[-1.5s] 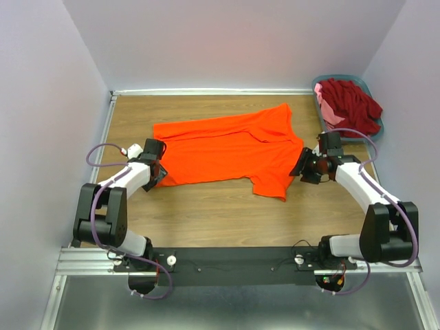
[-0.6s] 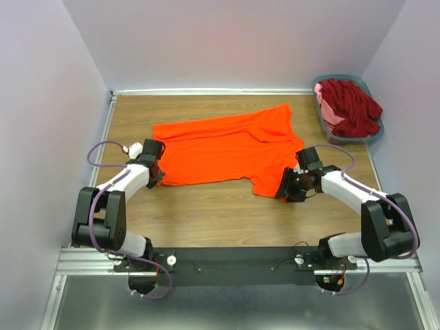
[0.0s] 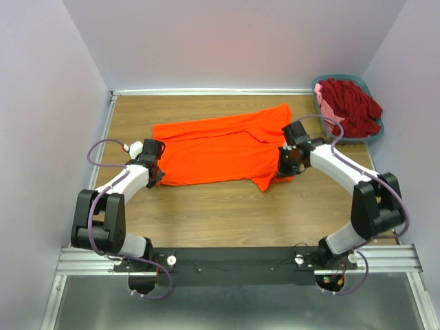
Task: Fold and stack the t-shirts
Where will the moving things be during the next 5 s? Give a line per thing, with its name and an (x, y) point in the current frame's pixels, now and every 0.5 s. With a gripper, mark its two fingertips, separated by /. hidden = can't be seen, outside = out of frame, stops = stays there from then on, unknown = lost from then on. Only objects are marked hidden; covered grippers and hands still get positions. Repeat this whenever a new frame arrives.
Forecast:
orange t-shirt: (232, 148) (232, 148) (232, 148) (232, 148) (232, 148) (232, 150) (233, 158) stops
robot's right gripper: (278, 177)/(278, 177) (276, 161)/(283, 160) (282, 163)/(289, 162) (269, 173)/(278, 171) (263, 172)/(276, 176) (261, 184)/(268, 187) (260, 191)/(260, 191) (262, 198)/(272, 203) (294, 187)/(300, 190) (304, 169)/(309, 172) (299, 170)/(306, 174)

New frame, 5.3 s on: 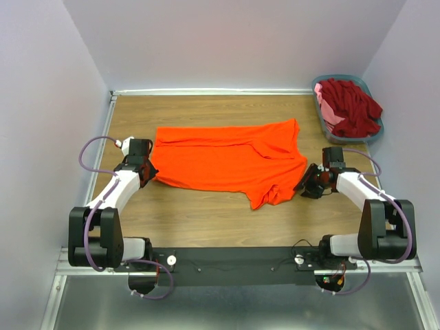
orange t-shirt: (233, 160) (233, 160) (230, 157) (231, 151) stops
robot's left gripper: (149, 175)/(149, 175) (149, 174)/(149, 174) (141, 174)/(141, 174) (142, 161)/(142, 161) (143, 158)/(143, 158) (145, 162)/(145, 162) (133, 153)/(149, 143) (152, 170)/(171, 163) (180, 167)/(197, 163) (232, 178)/(246, 178) (240, 180)/(246, 179)
robot's right gripper: (295, 189)/(301, 194) (294, 184)/(299, 188) (298, 176)/(298, 176) (296, 159)/(296, 159) (294, 154)/(294, 154) (293, 159)/(293, 159) (286, 149)/(296, 154) (275, 184)/(285, 190) (270, 185)/(277, 189) (272, 186)/(272, 186) (272, 187)/(272, 187)

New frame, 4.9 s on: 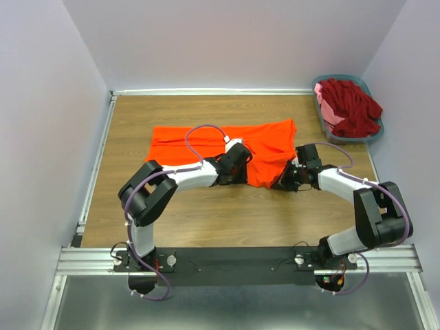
robot's left gripper: (239, 180)/(246, 179) (246, 181)/(246, 181) (244, 149)/(244, 149) (241, 132)/(241, 132) (241, 130)/(244, 130) (198, 132)/(217, 126) (143, 165)/(158, 151) (146, 164)/(155, 155) (150, 157)/(151, 157) (150, 153)/(150, 153) (144, 163)/(152, 156)
robot's right gripper: (272, 187)/(272, 187) (271, 187)/(271, 187) (269, 154)/(269, 154) (269, 135)/(269, 135) (267, 130)/(273, 132) (291, 139)/(303, 146) (279, 152)/(290, 157) (280, 154)/(291, 159) stops

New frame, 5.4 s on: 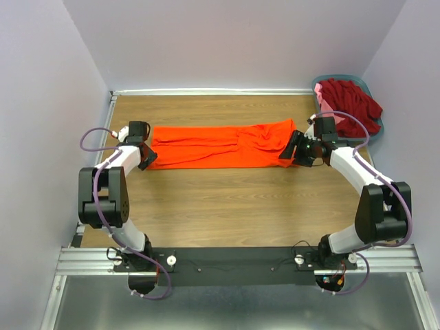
orange t-shirt: (226, 146) (225, 146) (225, 146) (225, 146) (225, 146) (225, 146) (225, 146) (225, 146) (225, 146) (226, 148) (227, 159)
robot's left gripper: (147, 165)/(151, 160) (149, 154)/(149, 154) (151, 147)/(151, 147) (152, 150)/(155, 147) (151, 137)/(154, 134) (134, 163)/(146, 152) (139, 172)/(151, 160) (146, 165)/(149, 162) (148, 163)/(148, 163) (147, 163)/(147, 163) (143, 178)/(143, 178)
robot's right gripper: (280, 157)/(292, 162) (280, 157)/(292, 162) (281, 159)/(293, 164) (281, 159)/(293, 164) (281, 160)/(293, 165) (284, 158)/(297, 163) (288, 159)/(302, 167) (291, 161)/(302, 171) (290, 162)/(298, 172) (295, 169)/(295, 169) (306, 180)/(306, 180)

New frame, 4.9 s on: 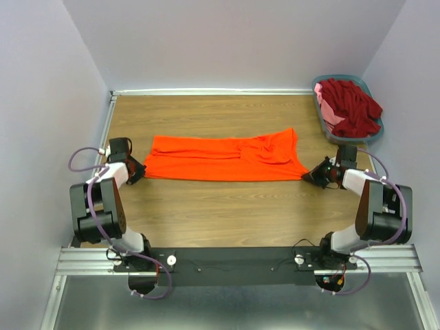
orange t-shirt: (227, 158) (227, 165) (227, 167) (227, 167) (227, 167) (227, 167) (227, 167) (227, 167) (227, 165) stops
robot's left gripper: (142, 174)/(142, 174) (135, 190)/(144, 180) (161, 159)/(173, 152) (136, 151)/(150, 140) (142, 148)/(156, 140) (145, 152)/(157, 146) (146, 153)/(156, 148) (154, 148)/(157, 146) (150, 146)/(150, 146) (141, 145)/(157, 137) (143, 153)/(159, 145)
robot's right gripper: (304, 178)/(304, 178) (311, 182)/(317, 190) (292, 151)/(299, 154) (292, 147)/(302, 152) (293, 142)/(299, 146) (289, 142)/(295, 146) (289, 142)/(295, 146) (288, 143)/(293, 146) (298, 146)/(298, 146) (295, 141)/(301, 146) (276, 136)/(287, 138)

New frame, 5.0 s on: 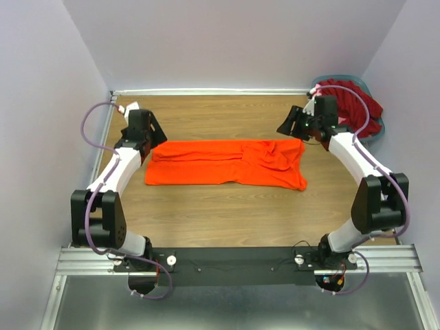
robot's left gripper: (144, 145)/(160, 137) (147, 154)/(160, 149) (151, 155)/(159, 152) (156, 158)/(156, 158) (153, 159)/(153, 159) (142, 155)/(159, 149) (201, 141)/(218, 139) (235, 140)/(247, 140) (237, 145)/(243, 146) (236, 147)/(236, 147) (234, 147)/(234, 147)
robot's right gripper: (279, 131)/(290, 134) (276, 165)/(288, 167) (277, 165)/(289, 167) (278, 167)/(289, 169) (280, 167)/(292, 170) (275, 162)/(285, 162) (265, 150)/(273, 150) (267, 145)/(274, 146) (265, 144)/(273, 145) (265, 143)/(273, 144) (262, 139)/(269, 140)

